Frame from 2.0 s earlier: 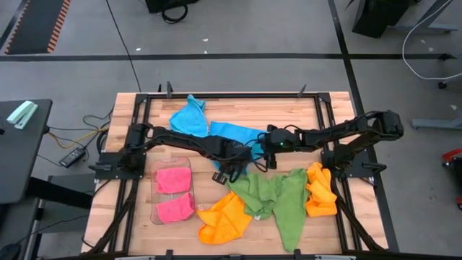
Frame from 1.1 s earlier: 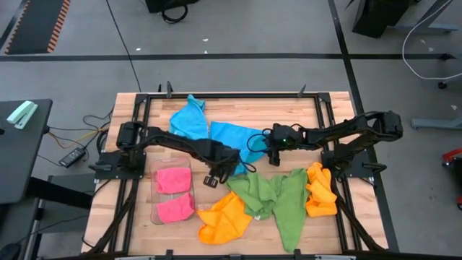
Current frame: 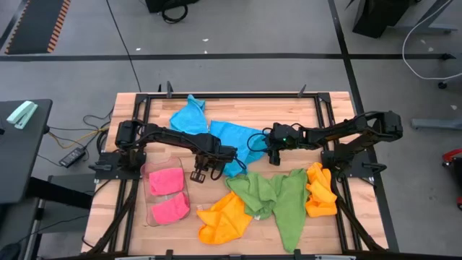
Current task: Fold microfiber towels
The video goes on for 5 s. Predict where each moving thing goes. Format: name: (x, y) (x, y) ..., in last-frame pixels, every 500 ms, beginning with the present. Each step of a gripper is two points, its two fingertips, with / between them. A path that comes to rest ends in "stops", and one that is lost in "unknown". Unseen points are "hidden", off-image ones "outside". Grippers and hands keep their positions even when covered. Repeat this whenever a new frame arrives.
flat blue microfiber towel: (236, 147) (236, 147) (237, 146) (239, 146) (244, 144) stops
crumpled green towel: (254, 194) (254, 194) (254, 194) (254, 194) (254, 194) (254, 194) (258, 200) (261, 204) stops
robot's left gripper: (202, 165)/(202, 166) (194, 162)/(194, 163) (188, 159)/(188, 159) (188, 147)/(188, 147) (193, 148)/(193, 148) (196, 149)/(196, 150) (196, 149)/(196, 149) (197, 148)/(197, 149) (199, 148)/(199, 149) (199, 148)/(199, 149) (205, 151)/(205, 152)
robot's right gripper: (261, 150)/(262, 141) (261, 151)/(262, 141) (258, 154)/(259, 144) (263, 158)/(264, 149) (274, 158)/(276, 149) (251, 165)/(249, 155) (252, 185)/(249, 177) (253, 183)/(251, 175) (249, 175)/(248, 166) (250, 172)/(249, 168) (251, 170)/(251, 168)

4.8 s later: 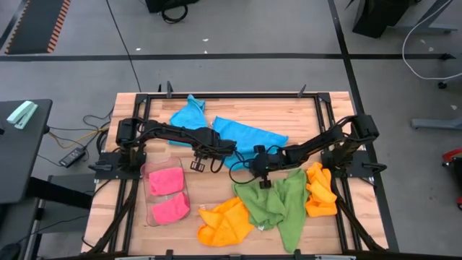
flat blue microfiber towel: (248, 144) (247, 146) (244, 153) (243, 159) (243, 156) (243, 155) (243, 155) (243, 155) (243, 154) (243, 152) (243, 149)
robot's left gripper: (202, 151)/(202, 152) (202, 153)/(202, 154) (197, 163)/(197, 163) (205, 167)/(205, 167) (211, 147)/(211, 147) (213, 144)/(212, 148) (215, 143)/(214, 149) (216, 148)/(215, 149) (210, 141)/(210, 141) (211, 132)/(211, 132) (215, 127)/(215, 127)
robot's right gripper: (249, 171)/(249, 169) (257, 173)/(257, 170) (265, 185)/(265, 183) (273, 183)/(272, 181) (271, 169)/(271, 167) (270, 166)/(271, 164) (269, 166)/(269, 164) (268, 166)/(269, 164) (269, 166)/(270, 164) (269, 157)/(270, 155) (274, 150)/(275, 148)

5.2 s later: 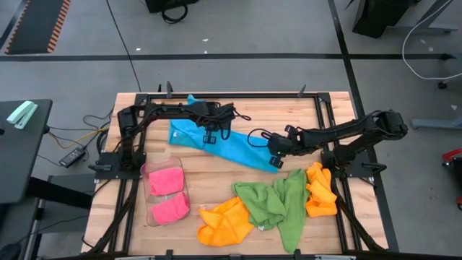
robot's left gripper: (215, 125)/(215, 125) (212, 126)/(212, 127) (210, 125)/(210, 126) (211, 125)/(211, 125) (210, 125)/(210, 126) (206, 125)/(206, 130) (211, 135)/(210, 140) (211, 144)/(209, 154) (206, 144)/(203, 152) (204, 144)/(204, 145) (205, 148)/(205, 149)
robot's right gripper: (274, 147)/(275, 145) (275, 142)/(276, 141) (279, 142)/(280, 141) (278, 142)/(279, 140) (279, 142)/(281, 138) (284, 137)/(289, 129) (276, 130)/(280, 122) (272, 133)/(275, 125) (269, 134)/(273, 126) (264, 137)/(267, 128) (254, 149)/(256, 140)

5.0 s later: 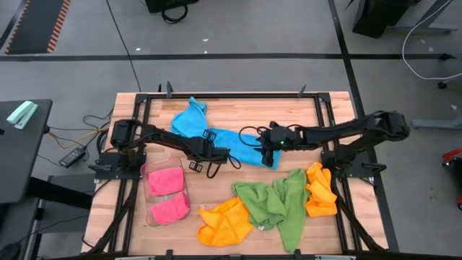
flat blue microfiber towel: (243, 148) (241, 148) (241, 148) (242, 149) (248, 150) (252, 151) stops
robot's left gripper: (205, 148)/(205, 149) (205, 148)/(204, 151) (200, 139)/(199, 148) (193, 137)/(193, 144) (190, 137)/(190, 142) (199, 133)/(197, 140) (197, 129)/(193, 136) (217, 141)/(210, 145) (220, 145)/(214, 146) (223, 143)/(219, 146) (224, 146)/(215, 147)
robot's right gripper: (254, 149)/(256, 140) (249, 157)/(251, 149) (252, 157)/(253, 149) (257, 160)/(259, 152) (266, 163)/(267, 155) (265, 158)/(266, 150) (264, 158)/(266, 149) (262, 157)/(263, 149) (260, 156)/(261, 147) stops

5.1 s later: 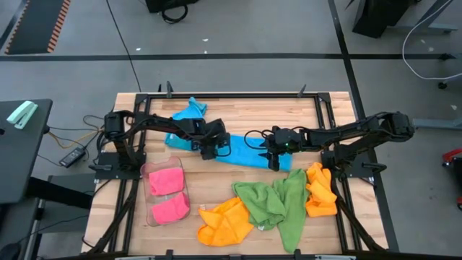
flat blue microfiber towel: (252, 152) (252, 152) (252, 152) (247, 152) (241, 152) stops
robot's left gripper: (223, 146)/(214, 147) (221, 147)/(214, 148) (215, 148)/(214, 149) (211, 148)/(211, 148) (203, 148)/(203, 148) (204, 151)/(203, 151) (208, 143)/(204, 147) (207, 140)/(203, 144) stops
robot's right gripper: (258, 155)/(260, 146) (258, 155)/(259, 146) (258, 155)/(259, 146) (257, 155)/(258, 147) (257, 157)/(258, 148) (259, 155)/(260, 147) (268, 141)/(271, 134) (273, 139)/(276, 133) (274, 143)/(275, 140) (276, 141)/(277, 139) (272, 140)/(274, 134)

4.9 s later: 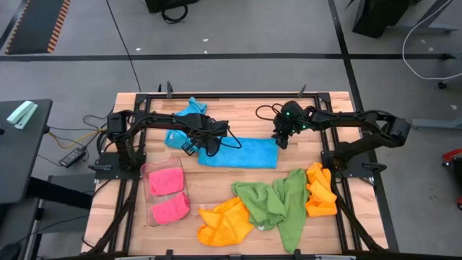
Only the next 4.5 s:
flat blue microfiber towel: (238, 152) (238, 152) (241, 152) (245, 150) (248, 147) (251, 140) (249, 138) (248, 136) stops
robot's left gripper: (204, 139)/(202, 141) (205, 139)/(202, 141) (204, 137)/(202, 139) (212, 141)/(211, 143) (219, 145)/(218, 147) (224, 119)/(223, 121) (230, 129)/(229, 130) (222, 122)/(222, 123) (231, 123)/(231, 124) (254, 145)/(254, 149)
robot's right gripper: (272, 137)/(273, 132) (274, 142)/(275, 140) (279, 142)/(279, 142) (284, 144)/(285, 144) (285, 144)/(288, 140) (279, 138)/(282, 133) (276, 143)/(278, 137) (272, 164)/(272, 157) (277, 160)/(278, 153) (277, 153)/(278, 147)

